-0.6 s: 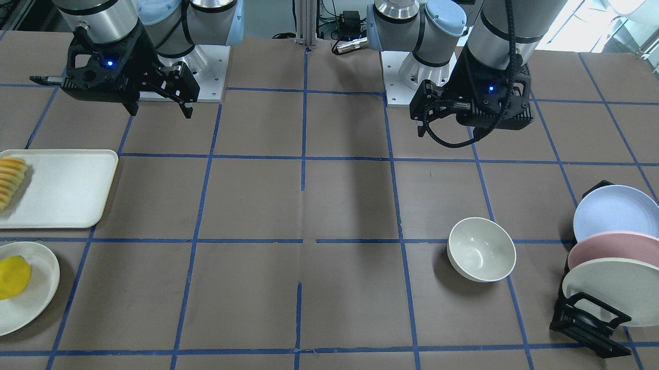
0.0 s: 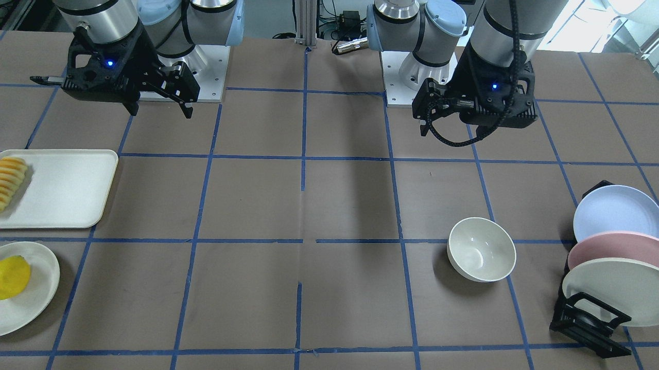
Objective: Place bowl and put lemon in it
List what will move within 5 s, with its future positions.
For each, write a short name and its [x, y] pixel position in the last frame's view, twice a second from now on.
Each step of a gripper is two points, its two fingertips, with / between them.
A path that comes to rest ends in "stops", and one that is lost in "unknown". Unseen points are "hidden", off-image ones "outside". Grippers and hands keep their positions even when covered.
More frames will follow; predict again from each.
white bowl: [481, 250] [481, 250] [481, 250] [481, 250] [481, 250] [481, 250] [428, 244] [375, 239] [322, 234] [312, 233] [304, 233]
yellow lemon: [11, 277] [11, 277] [11, 277] [11, 277] [11, 277] [11, 277] [11, 277] [11, 277] [11, 277] [24, 253] [38, 227]
robot's left gripper: [476, 138]/[425, 135] [509, 192]/[463, 190] [532, 243]/[491, 238] [530, 252]/[494, 248] [518, 253]/[487, 252] [503, 254]/[495, 254] [490, 249]/[490, 249] [415, 242]/[415, 242] [353, 241]/[353, 241] [331, 237]/[331, 237] [336, 237]/[328, 236]
robot's right gripper: [188, 114]/[139, 112] [184, 118]/[134, 115] [130, 145]/[81, 138] [74, 179]/[24, 176] [29, 218]/outside [17, 238]/outside [22, 263]/outside [26, 278]/outside [27, 277]/outside [24, 254]/outside [51, 229]/[23, 224]

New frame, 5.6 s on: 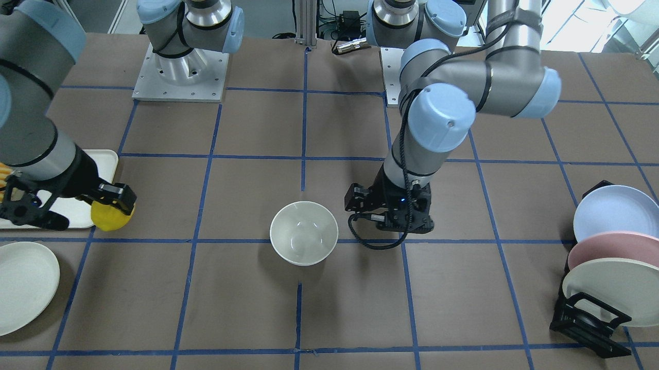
yellow lemon: [112, 210] [183, 213] [254, 216] [294, 221] [302, 228] [304, 230] [305, 233] stops
robot's left gripper: [395, 221]/[356, 218] [474, 166]/[429, 164] [484, 142]/[438, 141] [485, 140]/[437, 138] [481, 142]/[433, 140] [483, 142]/[434, 140] [484, 143]/[434, 141] stops
robot's right gripper: [130, 209]/[101, 202] [218, 197]/[190, 190] [282, 208]/[254, 203] [306, 220]/[281, 218] [313, 224]/[288, 222] [314, 226]/[289, 224] [315, 224]/[275, 222] [245, 203]/[200, 199] [186, 151]/[137, 148] [164, 128]/[111, 122] [163, 125]/[111, 119]

